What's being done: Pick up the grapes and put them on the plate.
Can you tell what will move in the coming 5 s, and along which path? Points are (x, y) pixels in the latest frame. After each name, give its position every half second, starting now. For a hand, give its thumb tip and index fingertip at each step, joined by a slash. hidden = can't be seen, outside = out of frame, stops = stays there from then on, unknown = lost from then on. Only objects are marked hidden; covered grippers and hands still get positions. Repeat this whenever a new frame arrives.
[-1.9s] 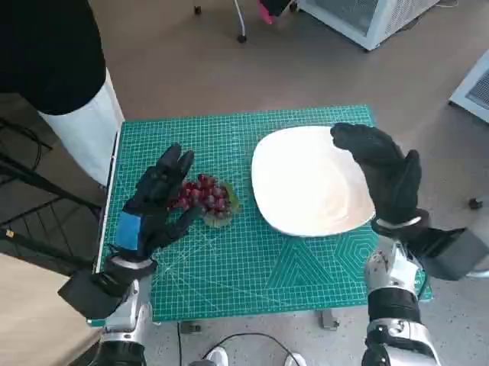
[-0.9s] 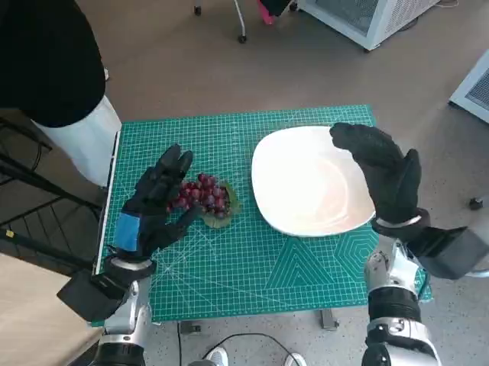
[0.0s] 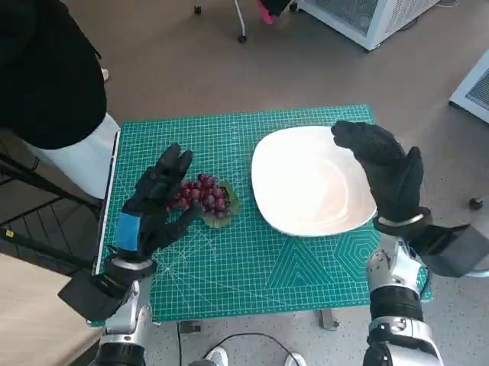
bunch of red grapes: (198, 198) (198, 198) (198, 198) (198, 198) (198, 198) (198, 198) (198, 197) (198, 197) (198, 193) (199, 188) (199, 188)
left black-gloved robot hand: (198, 208)/(189, 153) (197, 205)/(187, 144) (195, 207)/(192, 141) (198, 206)/(201, 143) (202, 202)/(209, 147) (205, 200)/(213, 150) (206, 199)/(211, 152) (206, 198)/(209, 155) (206, 197)/(209, 160) (206, 196)/(209, 168) (206, 196)/(209, 168)
right black-gloved robot hand: (415, 149)/(335, 127) (416, 149)/(335, 126) (416, 148)/(334, 125) (417, 146)/(335, 124) (419, 145)/(336, 123) (421, 145)/(338, 122) (424, 146)/(340, 123) stops

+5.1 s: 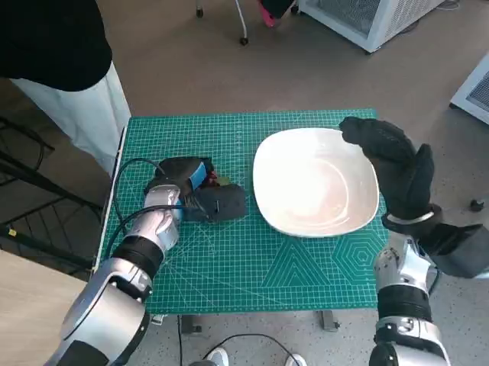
bunch of red grapes: (199, 188) (199, 188) (198, 178) (195, 165) (195, 160) (205, 161) (245, 161) (287, 165) (315, 168) (321, 169) (320, 173)
left black-gloved robot hand: (206, 196)/(209, 169) (206, 196)/(209, 169) (206, 186)/(208, 157) (206, 175)/(207, 142) (206, 170)/(206, 132) (215, 171)/(216, 133) (258, 174)/(259, 132) (299, 178)/(306, 132) (325, 185)/(338, 135) (330, 184)/(343, 137) (330, 183)/(341, 138)
right black-gloved robot hand: (426, 146)/(342, 123) (427, 146)/(342, 123) (428, 144)/(343, 121) (429, 142)/(344, 118) (427, 141)/(342, 117) (428, 140)/(343, 116) (428, 141)/(342, 115) (441, 149)/(355, 119) (449, 152)/(361, 117) stops

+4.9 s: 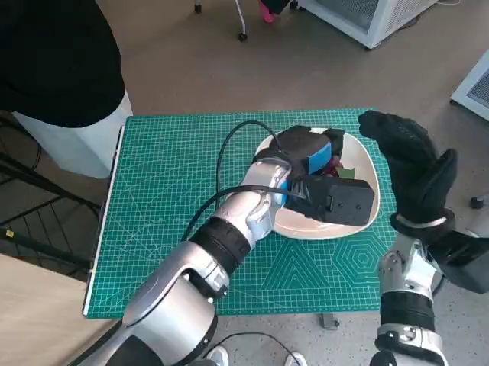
bunch of red grapes: (321, 169) (319, 189) stops
left black-gloved robot hand: (330, 181)/(341, 137) (332, 188)/(340, 140) (330, 179)/(340, 129) (315, 163)/(324, 110) (268, 159)/(275, 103) (204, 169)/(212, 108) (178, 181)/(180, 114) (176, 186)/(174, 116) (196, 187)/(182, 122) (208, 188)/(194, 126) (209, 186)/(194, 126)
right black-gloved robot hand: (452, 151)/(361, 117) (451, 150)/(361, 117) (452, 150)/(361, 117) (450, 151)/(360, 118) (445, 150)/(357, 118) (440, 148)/(353, 117) (427, 147)/(343, 118) (427, 146)/(341, 117) stops

